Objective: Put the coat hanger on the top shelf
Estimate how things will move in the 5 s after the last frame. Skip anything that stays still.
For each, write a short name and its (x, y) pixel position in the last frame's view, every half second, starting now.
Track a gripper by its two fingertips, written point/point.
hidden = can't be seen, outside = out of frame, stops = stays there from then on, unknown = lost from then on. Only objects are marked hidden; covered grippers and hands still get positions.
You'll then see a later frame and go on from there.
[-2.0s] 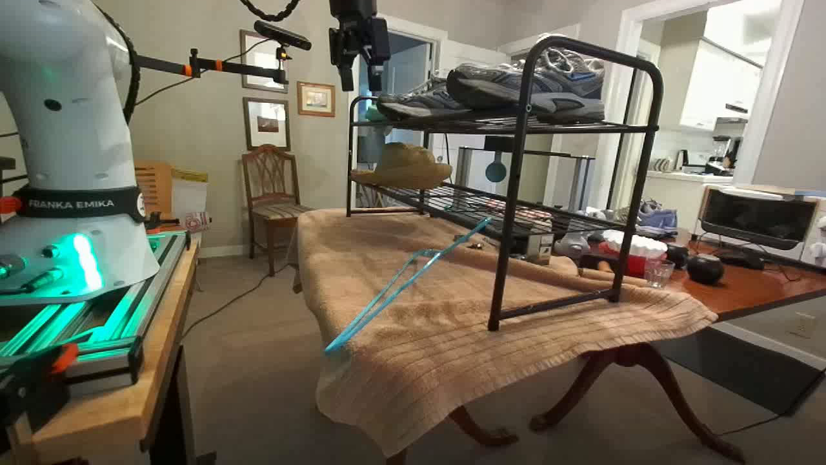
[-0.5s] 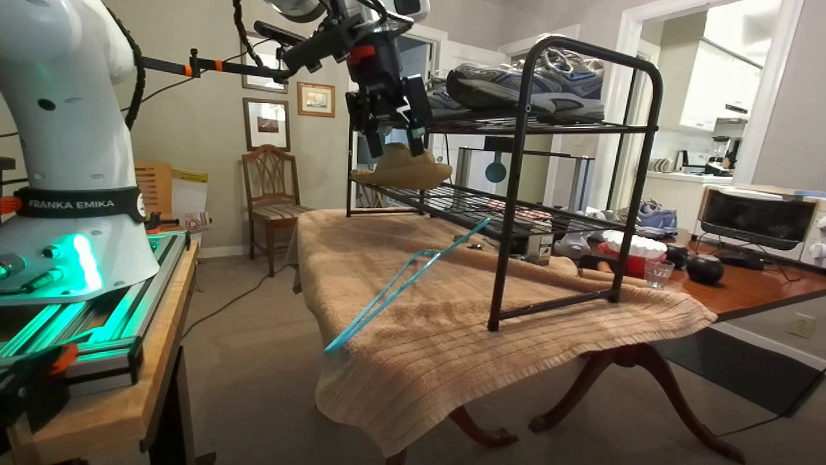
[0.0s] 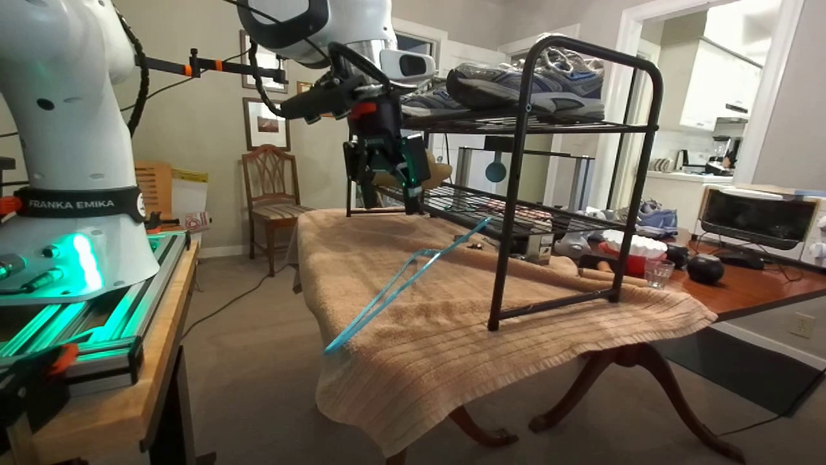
blue coat hanger: (405, 280) (405, 280) (405, 280) (405, 280) (405, 280) (405, 280) (407, 281) (410, 280) (407, 271) (403, 259) (390, 242)
gripper: (412, 212)/(373, 208) (413, 227)/(374, 222) (418, 227)/(378, 222) (423, 230)/(379, 226) (427, 246)/(383, 241) (441, 264)/(396, 258) (442, 290)/(415, 286) (432, 294)/(429, 293) (429, 292)/(427, 292) (429, 270)/(427, 270) (411, 249)/(410, 249)

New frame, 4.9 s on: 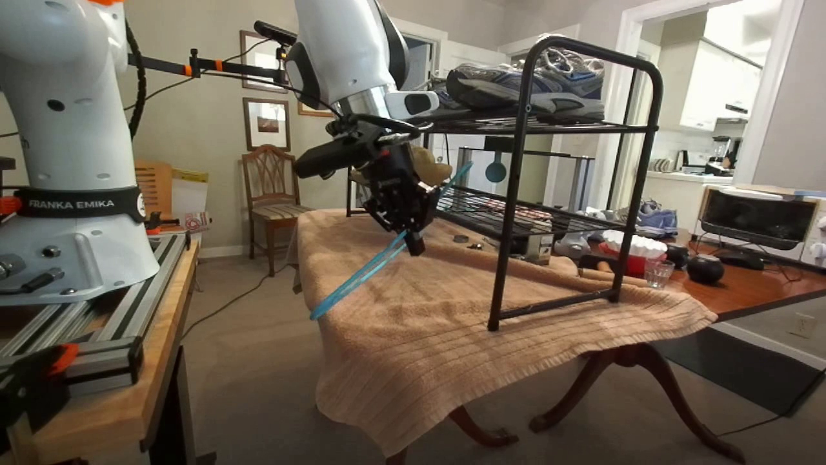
blue coat hanger: (394, 244) (379, 236) (371, 238) (375, 233) (383, 202) (374, 143) (339, 76) (332, 53) (343, 46) (336, 29) (338, 9)
gripper: (419, 253)/(417, 253) (399, 242)/(397, 242) (399, 246)/(397, 246) (399, 243)/(397, 243) (412, 211)/(409, 212) (400, 159)/(398, 160) (366, 74)/(364, 75) (360, 43)/(358, 43) (354, 25)/(352, 25) (344, 11)/(342, 11) outside

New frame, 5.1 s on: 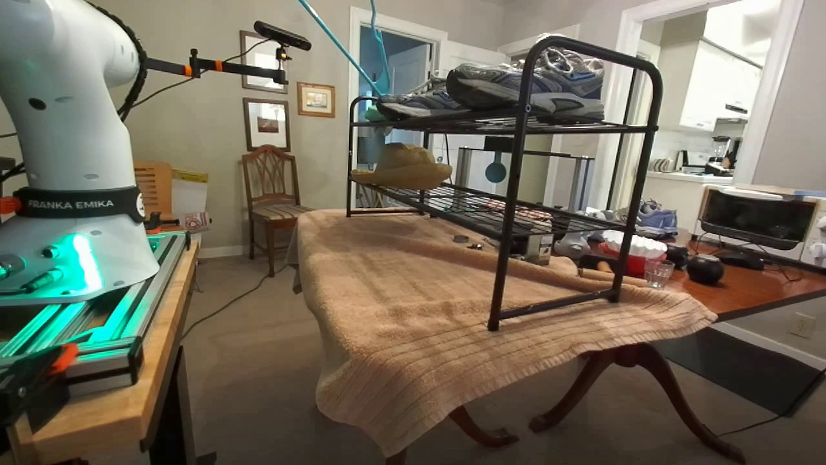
blue coat hanger: (339, 4) (406, 6) (423, 20) (436, 34) (448, 48) (446, 60) (444, 71) (440, 83) (436, 91) (433, 99) (431, 101)
gripper: outside outside outside (476, 23)/(475, 24) (498, 47)/(497, 48) (495, 48)/(493, 49) (497, 42)/(487, 61) (495, 27)/(474, 71) (487, 21)/(465, 64) (466, 61)/(436, 90) (444, 37)/(408, 65)

